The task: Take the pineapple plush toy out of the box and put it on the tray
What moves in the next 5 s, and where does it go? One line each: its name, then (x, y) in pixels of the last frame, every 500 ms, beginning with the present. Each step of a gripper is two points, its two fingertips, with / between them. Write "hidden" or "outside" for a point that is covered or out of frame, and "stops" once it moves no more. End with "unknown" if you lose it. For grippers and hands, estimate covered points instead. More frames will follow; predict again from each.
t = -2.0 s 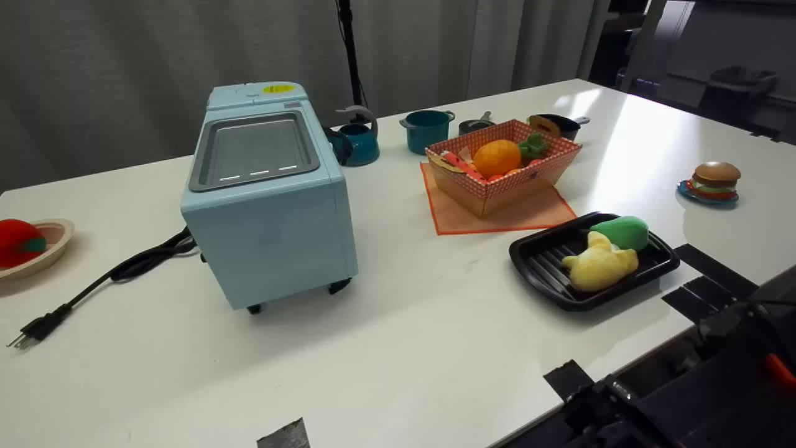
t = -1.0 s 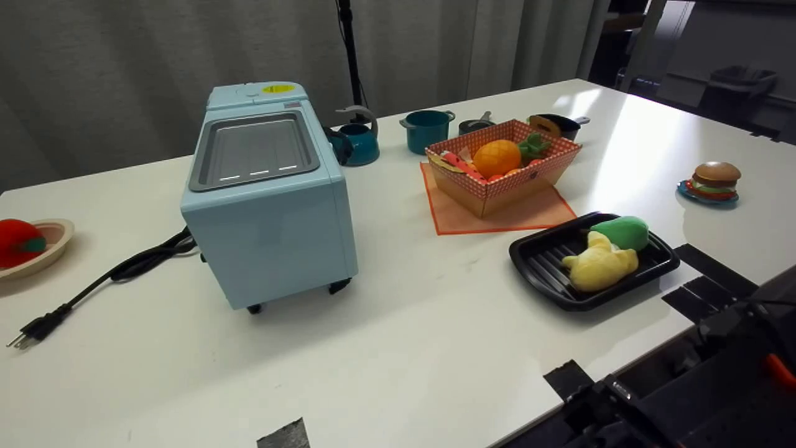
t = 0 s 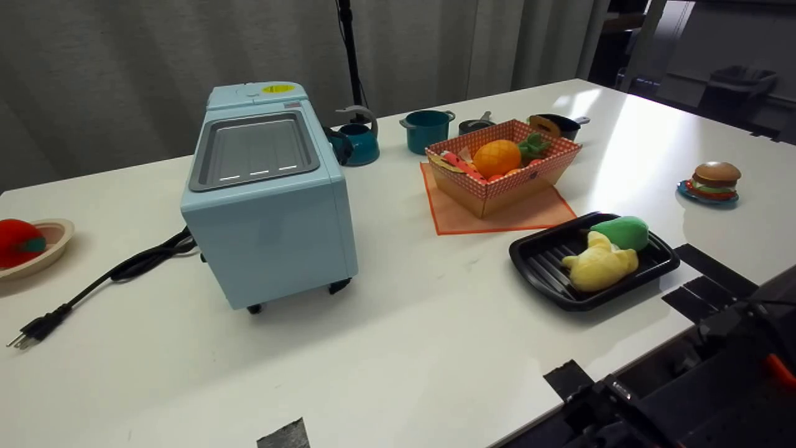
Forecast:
black robot gripper: outside outside outside (580, 34)/(622, 22) (553, 44)/(593, 31) (502, 63)/(540, 47) (481, 90)/(516, 72) (484, 123)/(518, 105) (487, 153)/(520, 134) (489, 173)/(519, 153) (494, 165)/(510, 152)

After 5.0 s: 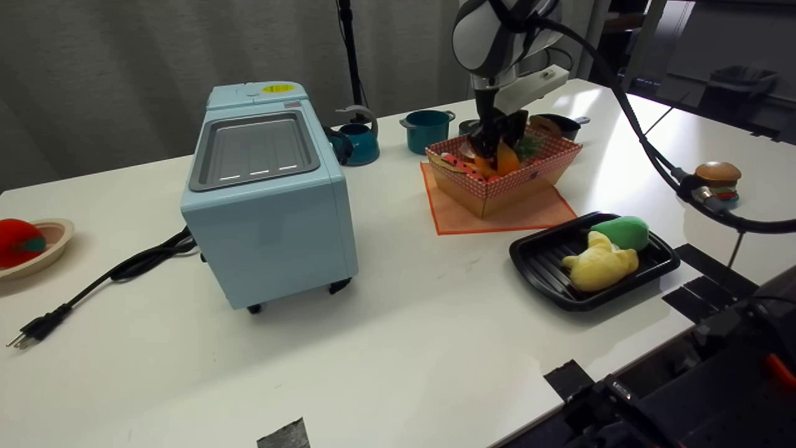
pineapple plush toy: (505, 156) (511, 129) (532, 91) (570, 124) (607, 156) (633, 182) (636, 193) (619, 209) (602, 224) stops
black robot gripper: (494, 165)/(510, 152) (498, 137)/(511, 126) (520, 97)/(532, 88) (557, 130)/(571, 120) (594, 163)/(610, 152) (620, 189)/(637, 177) (626, 200)/(643, 188) (613, 184)/(647, 171) (601, 168)/(650, 154) (597, 130)/(649, 114) (600, 86)/(652, 69)

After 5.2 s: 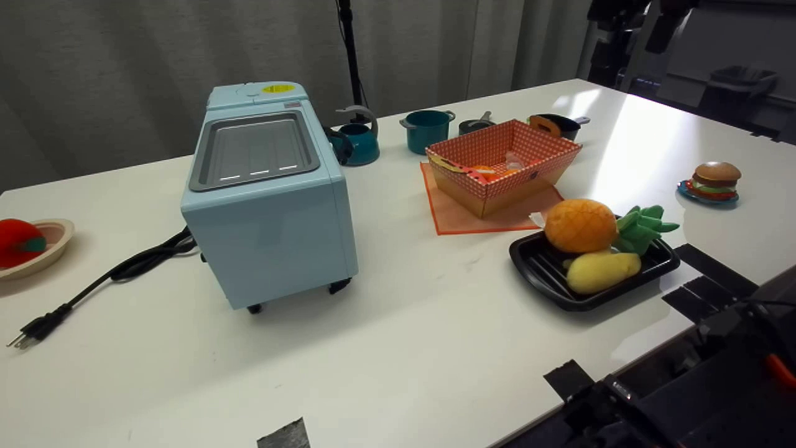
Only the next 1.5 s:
black robot gripper: (602, 68)/(654, 51) (603, 40)/(658, 26) stops

